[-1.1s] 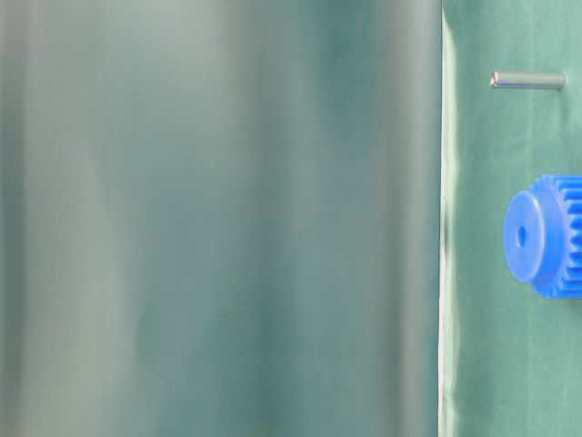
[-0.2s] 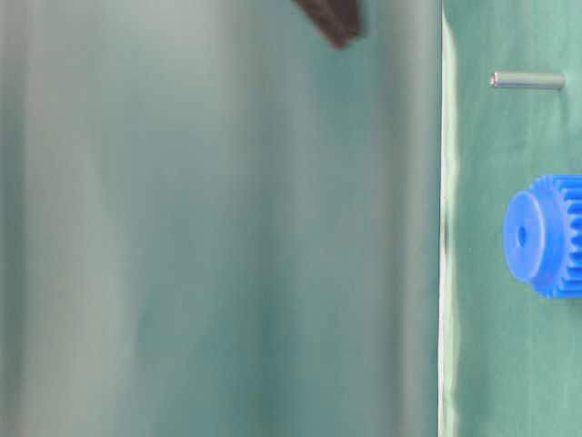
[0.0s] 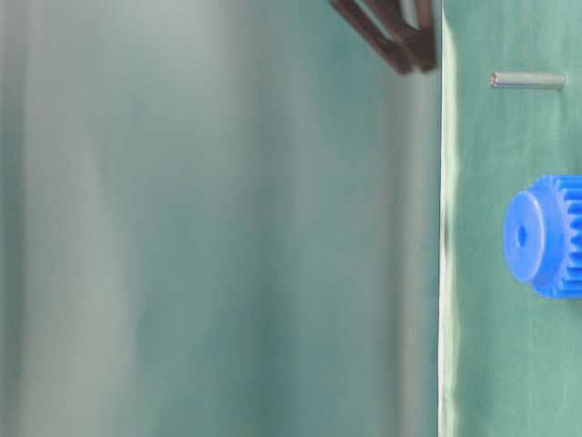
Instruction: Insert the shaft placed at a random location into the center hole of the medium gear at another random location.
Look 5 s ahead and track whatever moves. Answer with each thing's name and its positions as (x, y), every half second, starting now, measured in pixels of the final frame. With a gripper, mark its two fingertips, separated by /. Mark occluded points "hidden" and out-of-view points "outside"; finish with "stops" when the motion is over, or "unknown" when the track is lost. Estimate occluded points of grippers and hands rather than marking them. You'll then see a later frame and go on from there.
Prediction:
metal shaft: (527, 80) (527, 80) (527, 79) (499, 83) (470, 86) (454, 113) (455, 172) (456, 230) (476, 239) (500, 238) (529, 237)
black robot gripper: (428, 70)/(406, 73) (513, 99)/(483, 96) (506, 96)/(496, 96) (476, 100)/(468, 100) (446, 104)/(439, 104) (428, 132)/(423, 131) (427, 191)/(423, 190) (426, 251)/(423, 249) (446, 260)/(443, 257) (470, 260)/(467, 257) (499, 260)/(496, 257)

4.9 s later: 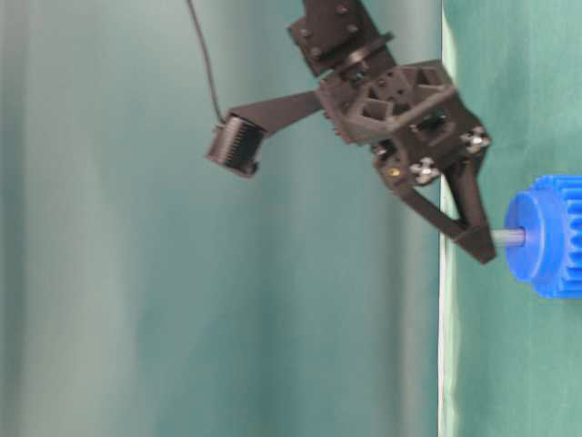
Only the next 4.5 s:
metal shaft: (517, 238) (544, 237) stops
black robot gripper: (487, 260)/(485, 257) (513, 261)/(511, 257) (515, 261)/(512, 258) (506, 269)/(487, 251) (414, 229)/(409, 221) (402, 186)/(395, 180) (391, 143)/(381, 138) (388, 135)/(378, 130) stops

